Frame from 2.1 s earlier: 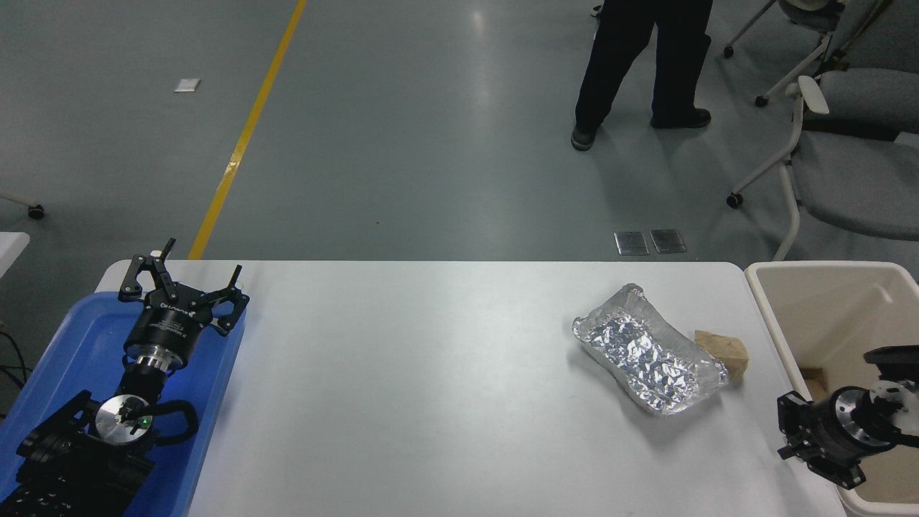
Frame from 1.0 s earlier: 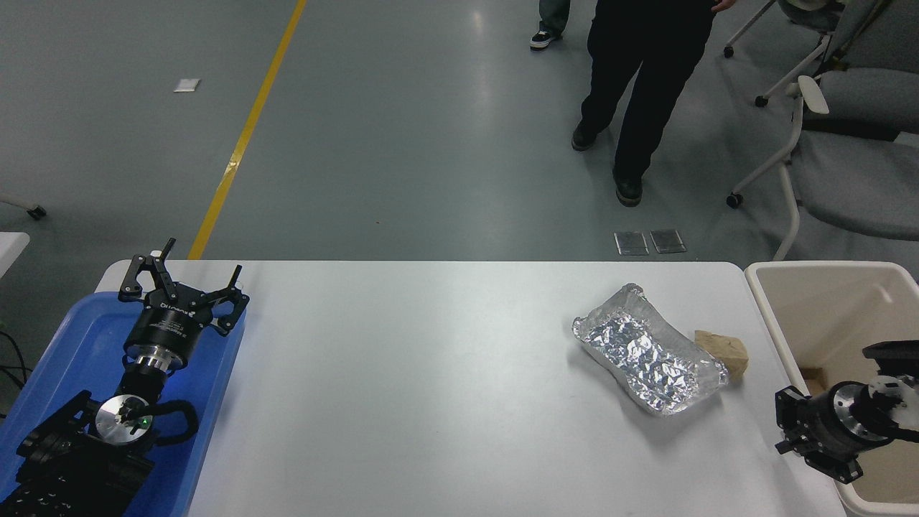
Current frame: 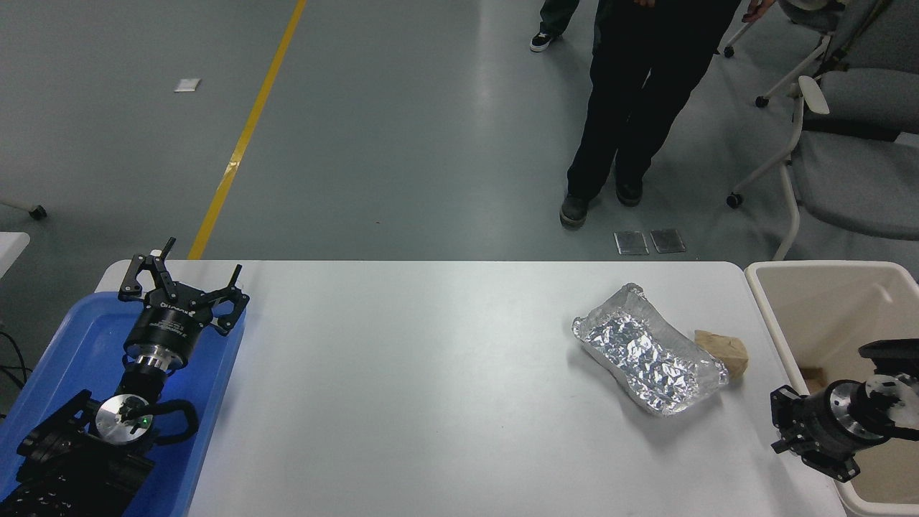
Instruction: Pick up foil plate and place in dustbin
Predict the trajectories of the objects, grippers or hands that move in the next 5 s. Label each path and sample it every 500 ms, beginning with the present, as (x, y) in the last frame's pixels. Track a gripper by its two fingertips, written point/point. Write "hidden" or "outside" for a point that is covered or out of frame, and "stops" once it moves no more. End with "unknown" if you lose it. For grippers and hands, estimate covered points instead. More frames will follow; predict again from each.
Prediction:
robot's right gripper: (776, 441)/(792, 461) (779, 372)/(834, 424) (775, 307)/(847, 350) (686, 220)/(769, 241) (645, 244)/(730, 238) (635, 245)/(703, 234) (622, 299)/(672, 277) (633, 330)/(677, 311) (653, 340)/(691, 326) (656, 340)/(692, 330) (664, 344)/(664, 344)

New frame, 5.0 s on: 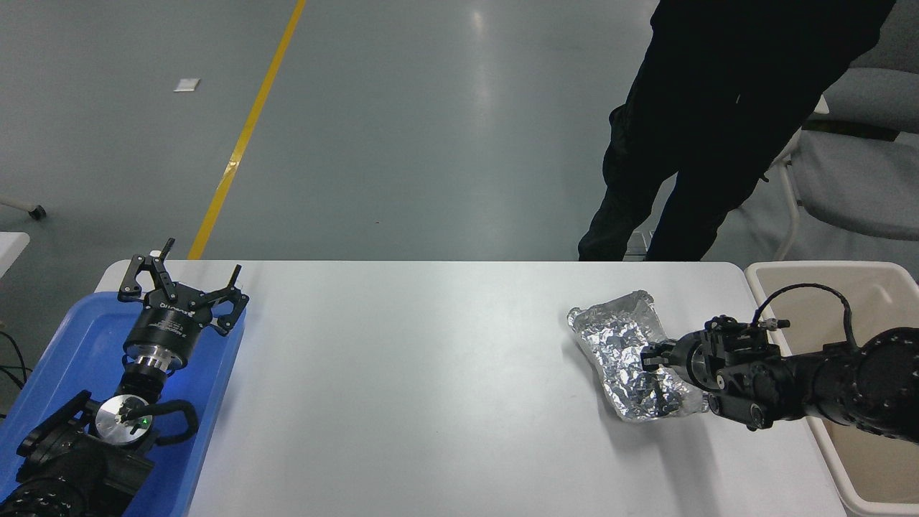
crumpled foil plate: (635, 358) (636, 363) (637, 336) (648, 283) (677, 245) (720, 221) (845, 231) (914, 281) (910, 325) (896, 354) (902, 367)
robot's right gripper: (664, 344)/(664, 344) (668, 359)/(668, 359) (669, 340)/(669, 340) (685, 275)/(685, 275) (703, 234)/(703, 234) (743, 218)/(743, 218) outside outside outside outside outside

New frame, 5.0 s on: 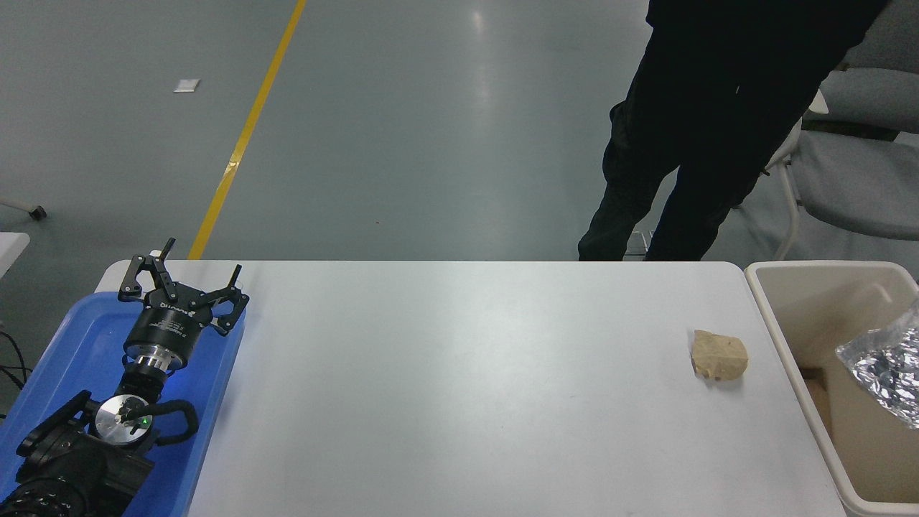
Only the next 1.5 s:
robot's right gripper: outside outside outside (873, 329)/outside

